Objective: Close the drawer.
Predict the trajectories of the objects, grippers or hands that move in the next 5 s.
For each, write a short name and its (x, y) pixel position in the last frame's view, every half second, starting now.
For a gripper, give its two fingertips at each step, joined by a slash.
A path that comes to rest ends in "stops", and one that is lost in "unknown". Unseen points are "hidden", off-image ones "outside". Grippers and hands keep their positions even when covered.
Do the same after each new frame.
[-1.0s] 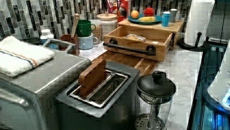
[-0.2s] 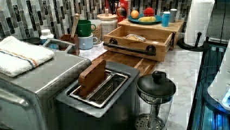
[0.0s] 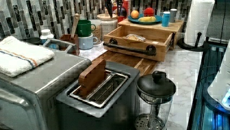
wooden drawer with black handle: (139, 41) (139, 41) (139, 41) (139, 41) (139, 41) (139, 41) (139, 41) (139, 41) (140, 40) (142, 38) (147, 34)
black robot gripper: (111, 18)/(119, 16) (117, 26)/(129, 21) (112, 35)/(119, 31) (107, 38)/(109, 35) (111, 47)/(112, 44) (120, 56)/(121, 54) (122, 58)/(124, 56) (122, 58)/(123, 56) (124, 57)/(125, 55) (127, 54)/(128, 53) (132, 48)/(133, 47)

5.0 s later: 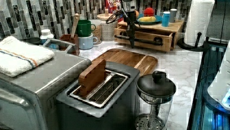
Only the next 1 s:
black robot gripper: (132, 48)/(133, 47) (137, 44)/(138, 42) (138, 42)/(139, 41)

